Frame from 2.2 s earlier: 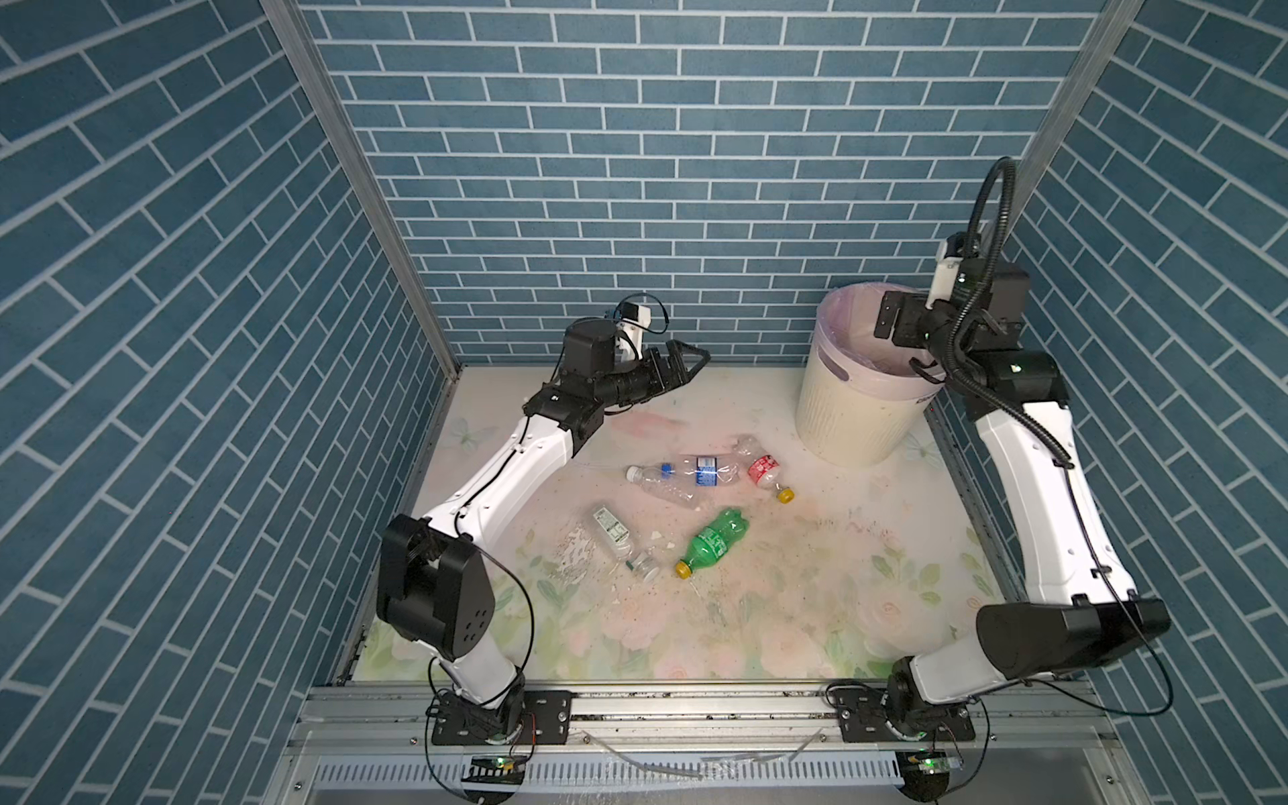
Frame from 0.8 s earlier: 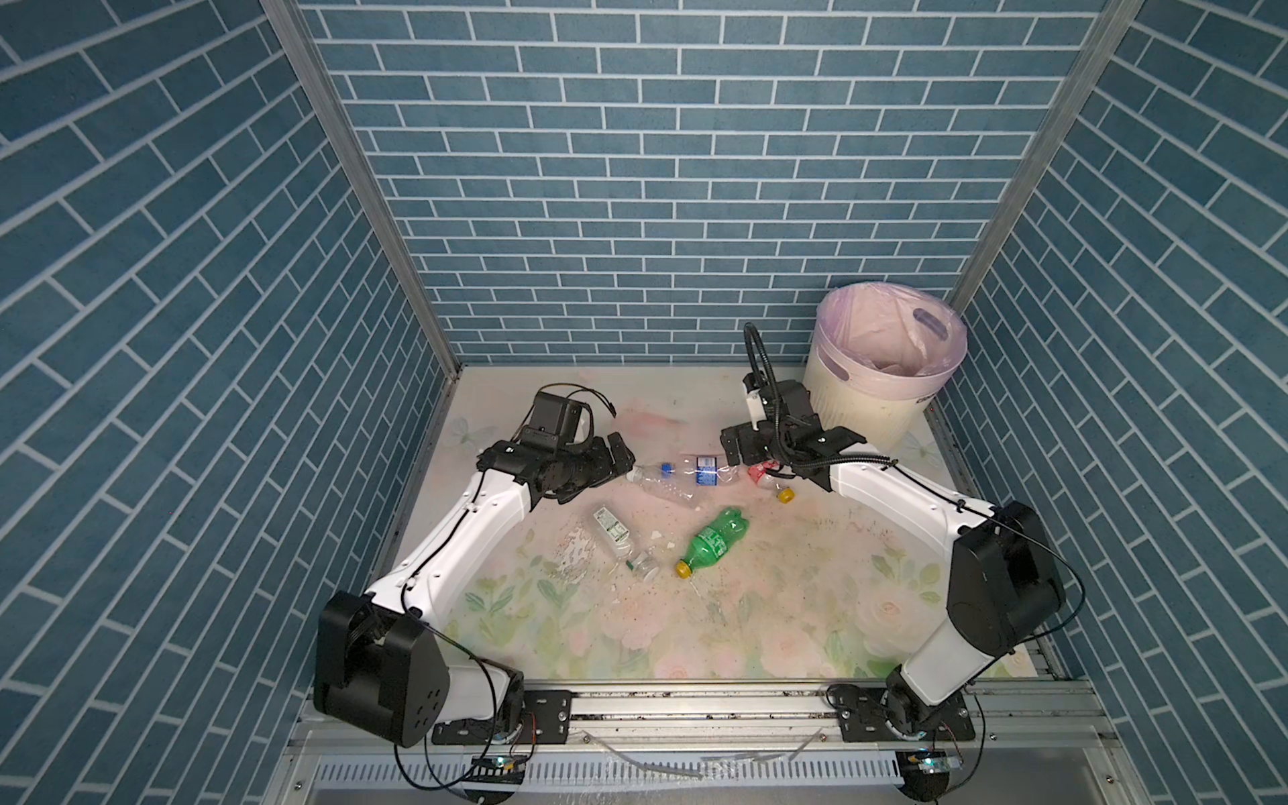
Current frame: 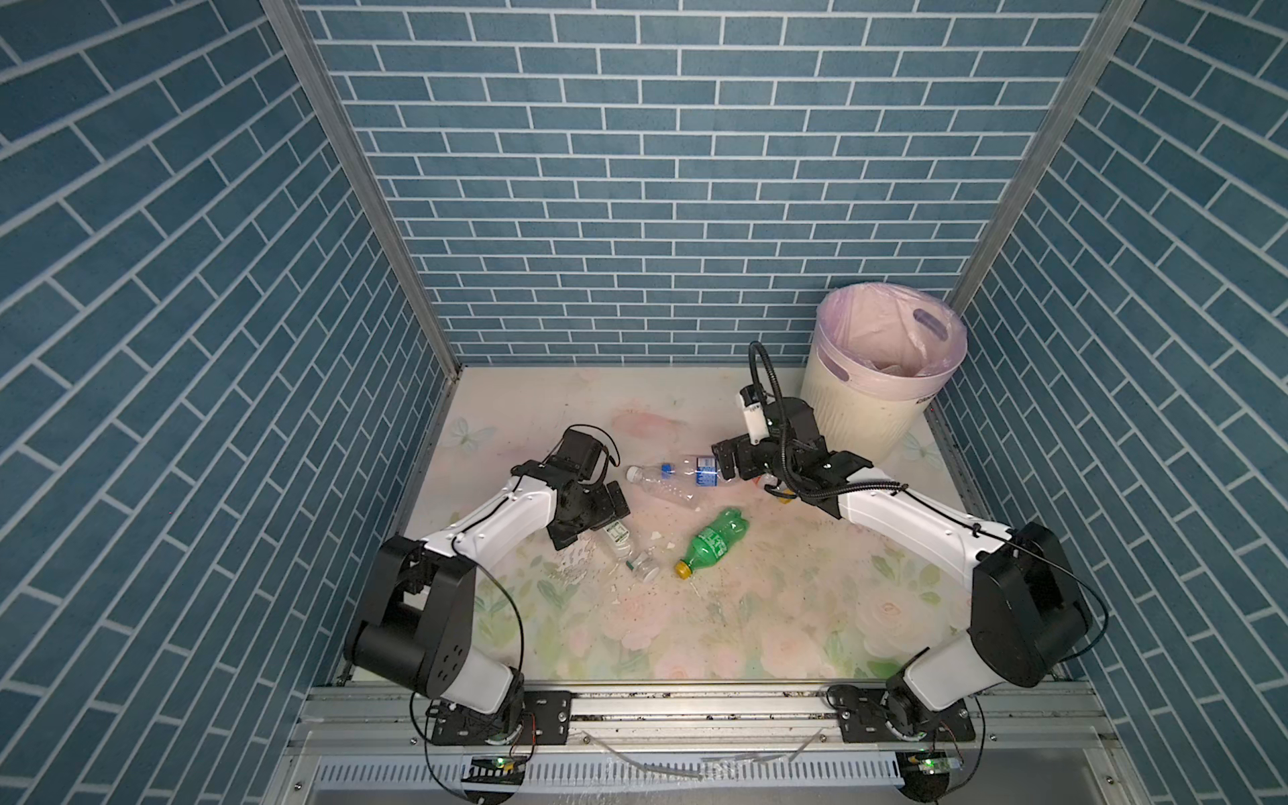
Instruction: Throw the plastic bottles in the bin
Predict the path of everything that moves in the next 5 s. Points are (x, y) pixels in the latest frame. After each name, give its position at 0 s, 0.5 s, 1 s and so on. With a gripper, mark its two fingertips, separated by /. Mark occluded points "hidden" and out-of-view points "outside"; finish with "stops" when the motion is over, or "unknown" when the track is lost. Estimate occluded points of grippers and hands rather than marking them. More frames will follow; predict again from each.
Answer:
clear bottle with pale label: (622, 539) (620, 541) (614, 542) (619, 497) (633, 442) (630, 441) (632, 441) (637, 438) (675, 407) (812, 321) (893, 270)
robot's left gripper: (579, 536)/(623, 513) (588, 535)/(627, 514) (596, 530)/(621, 519) (601, 467)/(627, 456) (615, 418)/(638, 406) (614, 415)/(633, 400) (616, 417)/(634, 401) (610, 418)/(635, 393) (603, 404)/(628, 376) (687, 414)/(716, 405) (702, 425)/(733, 422)
robot's right gripper: (713, 448)/(757, 433) (711, 453)/(755, 436) (709, 452)/(753, 435) (702, 453)/(745, 437) (660, 454)/(701, 436) (631, 441)/(674, 424) (619, 435)/(657, 423) (622, 434)/(645, 428) (660, 429)/(685, 424) (772, 337)/(807, 331) (923, 263)/(971, 265)

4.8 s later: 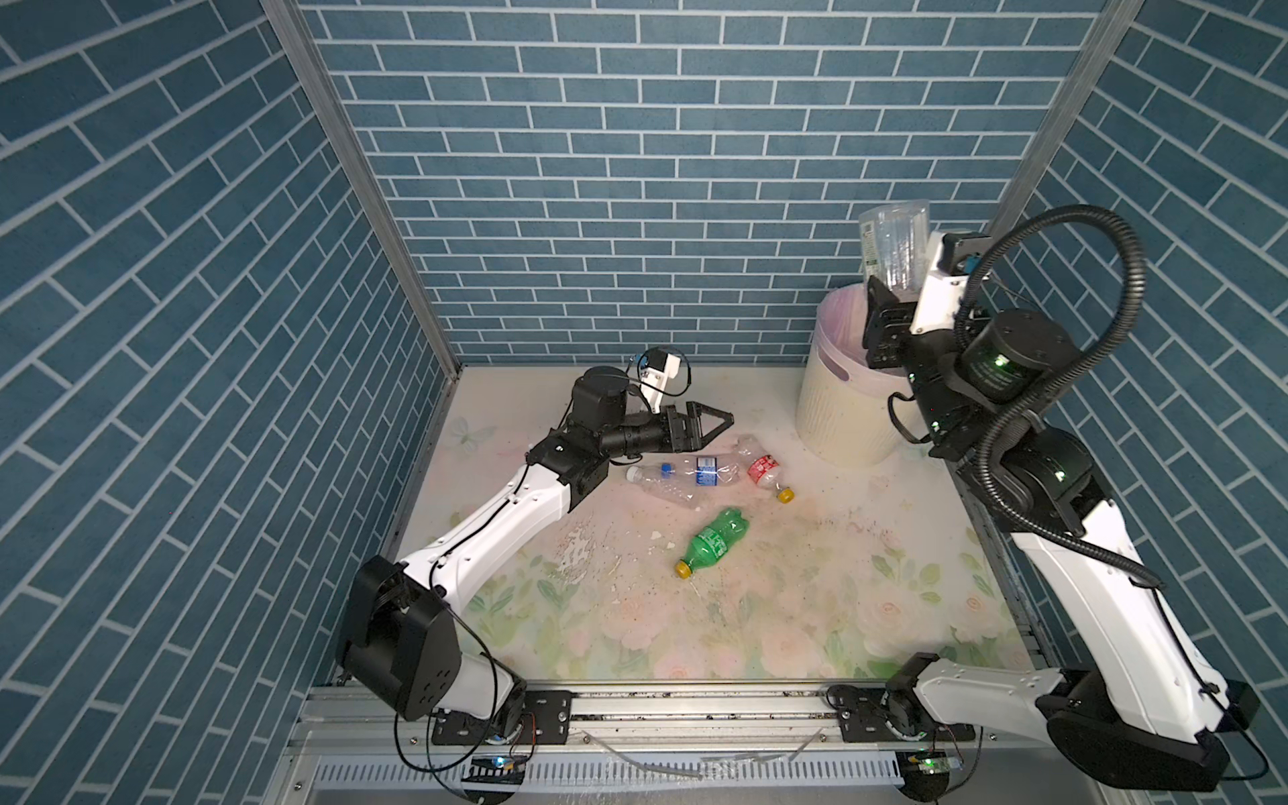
clear bottle with white cap: (668, 487) (668, 487) (668, 487) (668, 487) (668, 487) (668, 487) (668, 487) (668, 490) (667, 487) (664, 471) (667, 456)
robot's left gripper: (702, 423)/(732, 420) (702, 428)/(733, 424) (701, 431)/(732, 426) (648, 432)/(680, 410) (632, 482)/(663, 450) (629, 495)/(658, 460) (634, 494)/(657, 465) (642, 490)/(659, 470) (642, 486)/(656, 469) (641, 474)/(654, 457) (643, 448)/(656, 432)
robot's right gripper: (872, 280)/(919, 276) (875, 307)/(937, 307) (892, 280)/(965, 285) (779, 355)/(838, 343) (730, 429)/(779, 414) (725, 446)/(773, 431) (712, 451)/(758, 435) (710, 451)/(755, 435) (711, 457)/(756, 441) (698, 463)/(741, 448) (671, 472)/(708, 458)

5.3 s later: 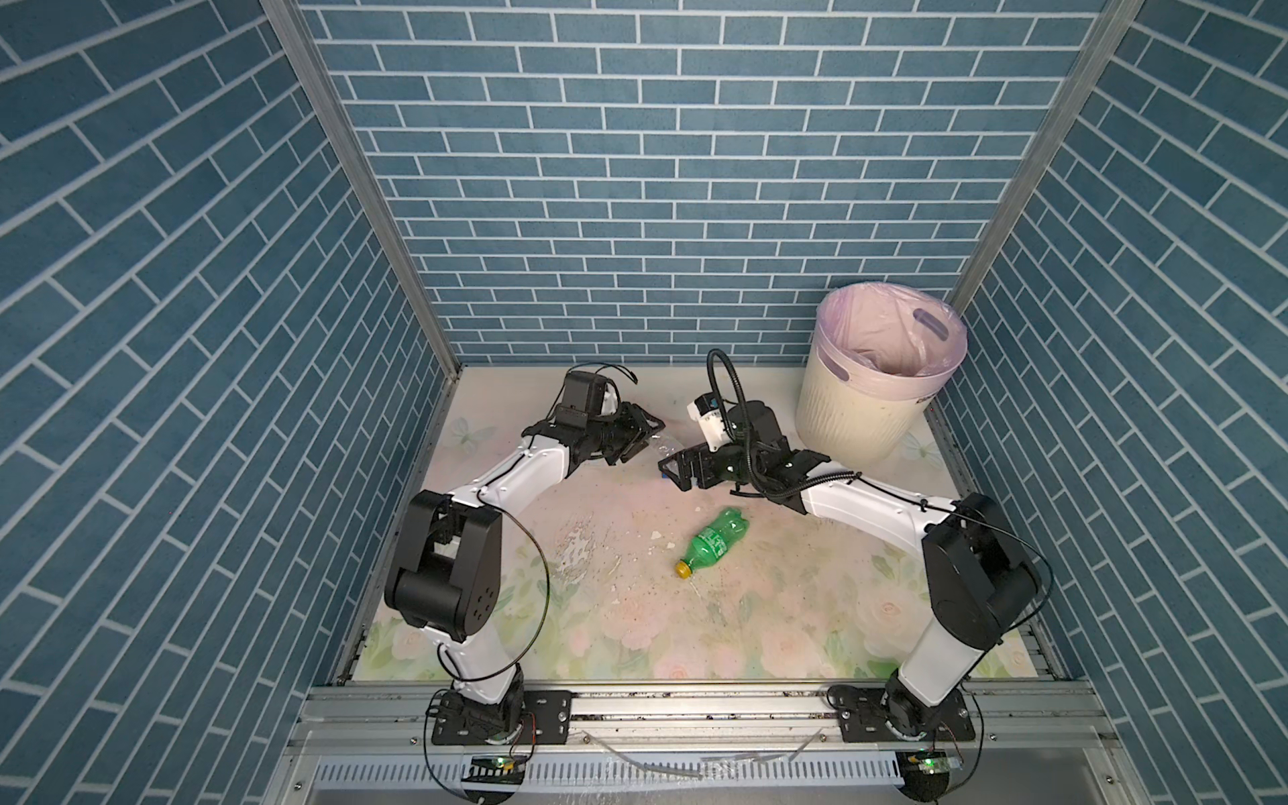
clear bottle with white cap: (672, 447) (672, 445) (672, 445) (673, 445) (678, 444) (711, 408) (792, 326) (919, 243) (911, 303) (885, 350) (885, 350)
robot's left gripper: (650, 439)/(663, 425) (651, 436)/(664, 421) (651, 434)/(664, 419) (646, 439)/(667, 414) (639, 445)/(665, 413) (642, 429)/(668, 400) (702, 368)/(740, 360) (761, 356)/(803, 362) (753, 370)/(796, 376) (750, 381)/(792, 385) (684, 424)/(727, 412)
robot's right gripper: (659, 466)/(694, 453) (657, 458)/(682, 450) (660, 456)/(678, 450) (661, 454)/(678, 448) (667, 459)/(684, 454) (694, 453)/(712, 450) (776, 344)/(800, 340) (930, 249)/(970, 248) (873, 310)/(934, 311) (902, 274)/(973, 280) (793, 322)/(853, 313)

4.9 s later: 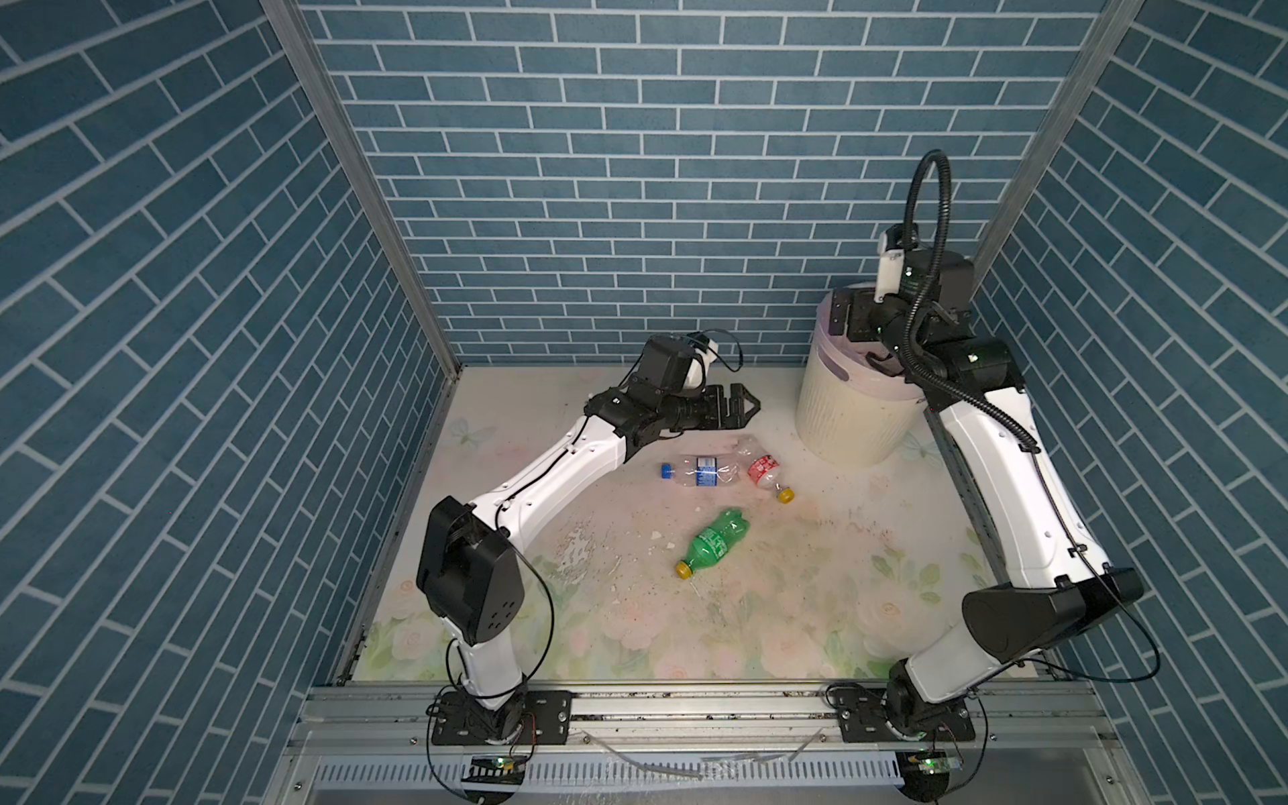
bottle with blue label and cap: (702, 471) (702, 471) (702, 471) (702, 473) (702, 475) (705, 468) (699, 444) (706, 439) stops
robot's left gripper: (714, 408)/(758, 404) (653, 460)/(690, 431) (662, 490)/(685, 449) (673, 491)/(690, 451) (684, 489)/(696, 460) (684, 482)/(695, 460) (683, 443)/(699, 426) (692, 431)/(710, 419) (694, 432)/(712, 420) (691, 434)/(713, 417) (679, 436)/(706, 412)
robot's right gripper: (834, 297)/(898, 293) (735, 394)/(785, 380) (734, 424)/(782, 413) (735, 432)/(782, 420) (738, 437)/(786, 426) (738, 435)/(786, 423) (717, 441)/(759, 429) (701, 455)/(739, 444) (700, 450)/(725, 444) stops

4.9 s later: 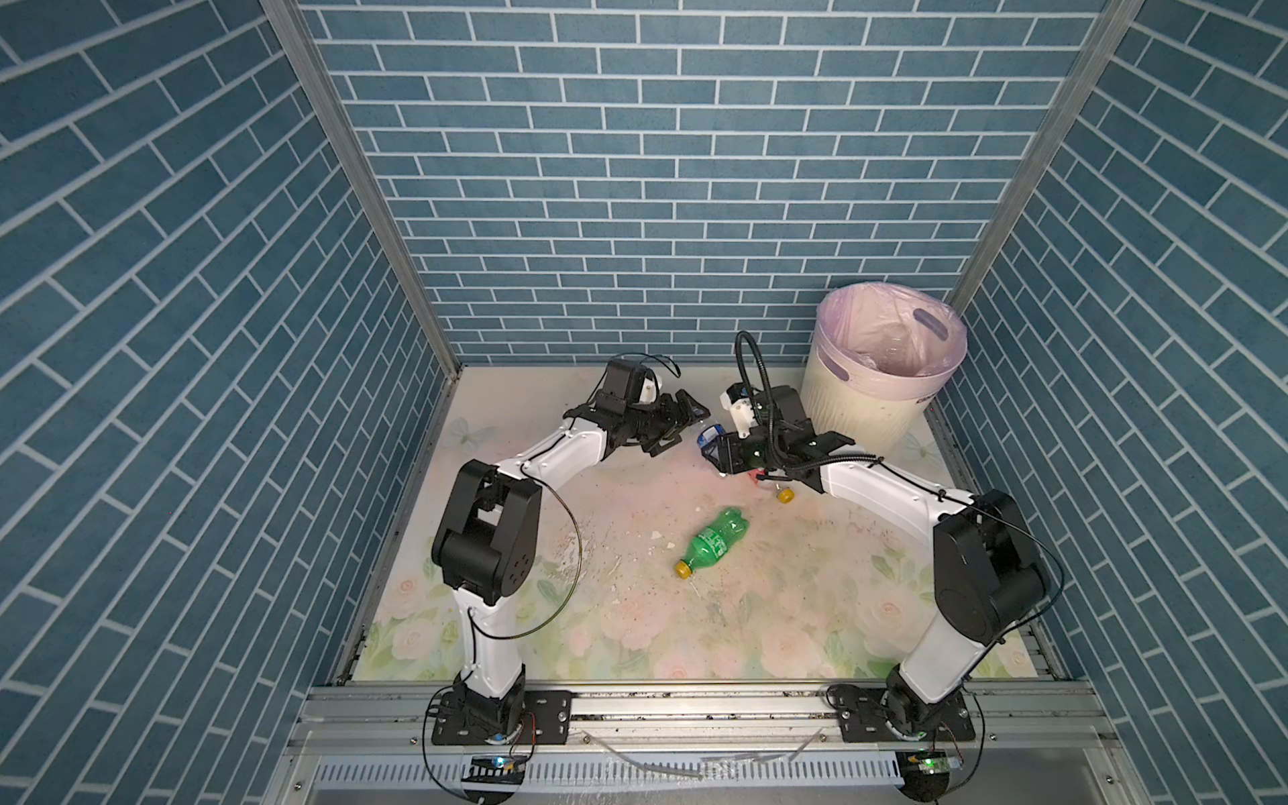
bottle with blue label and cap: (712, 441) (734, 417) (807, 339) (915, 261) (892, 339) (888, 354) hidden (888, 354) stops
robot's left gripper: (681, 436)/(708, 412) (674, 422)/(703, 396) (702, 373)/(732, 355) (739, 371)/(772, 359) (737, 386)/(769, 372) (718, 423)/(756, 411) (677, 493)/(720, 489) (677, 531)/(723, 542) (677, 543)/(721, 559) (694, 542)/(726, 553) (699, 544)/(726, 552)
robot's right gripper: (704, 451)/(724, 447) (721, 439)/(742, 436) (792, 351)/(818, 346) (904, 270)/(941, 268) (887, 302)/(949, 306) (859, 315)/(918, 317) (781, 411)/(832, 403) (773, 460)/(822, 459) (781, 480)/(830, 481) stops

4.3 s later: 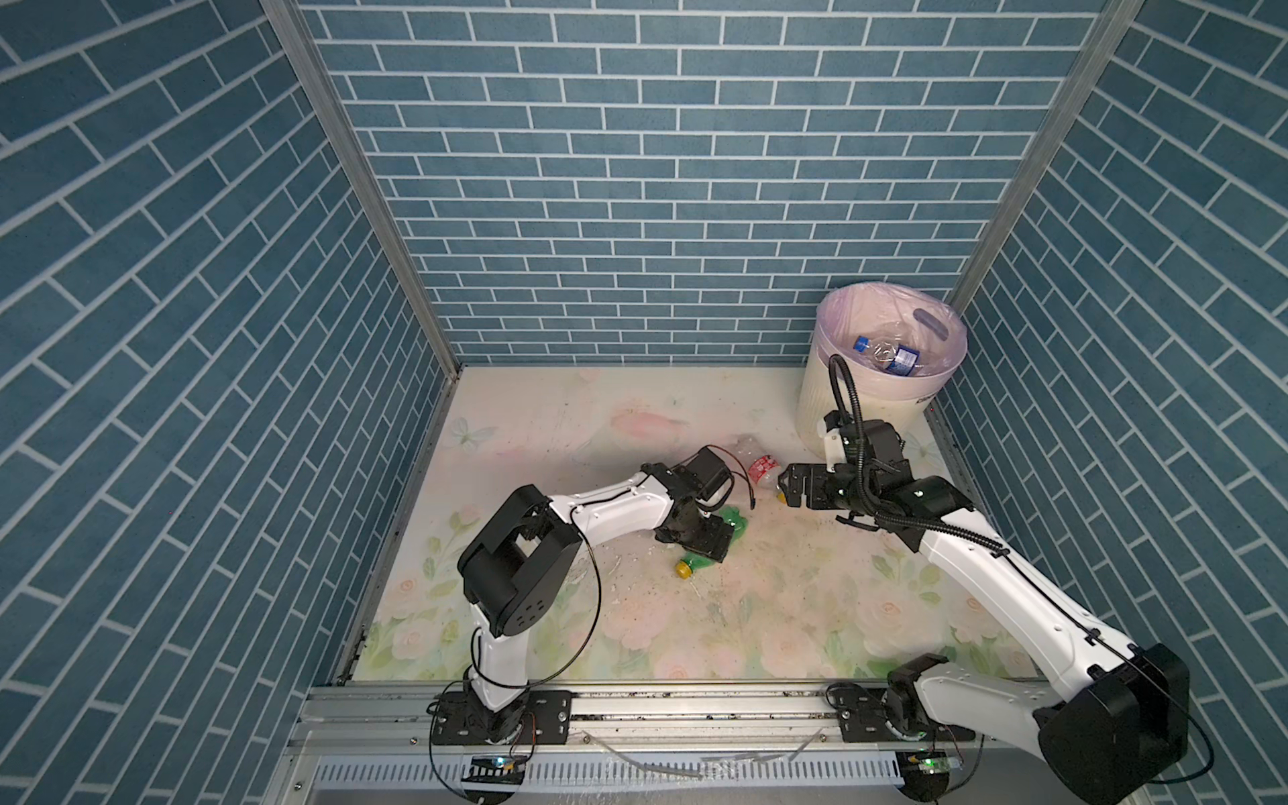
green bottle with yellow cap: (712, 541) (713, 533) (714, 526) (712, 513) (715, 492) (721, 479) (726, 477) (729, 478) (731, 479) (736, 483) (742, 488)
robot's left gripper: (686, 541)/(725, 555) (699, 544)/(727, 553) (700, 542)/(726, 549) (700, 518)/(727, 521) (701, 498)/(728, 501) (712, 485)/(738, 488) (719, 481)/(744, 484) (720, 482)/(745, 485) (719, 483)/(746, 486) stops
robot's right gripper: (780, 480)/(829, 481) (782, 480)/(830, 481) (781, 478)/(828, 481) (773, 468)/(819, 473) (769, 464)/(814, 470) (758, 442)/(796, 453) (741, 431)/(769, 445) (726, 440)/(750, 452) (724, 443)/(742, 452) (727, 447)/(745, 456) (731, 454)/(750, 463)

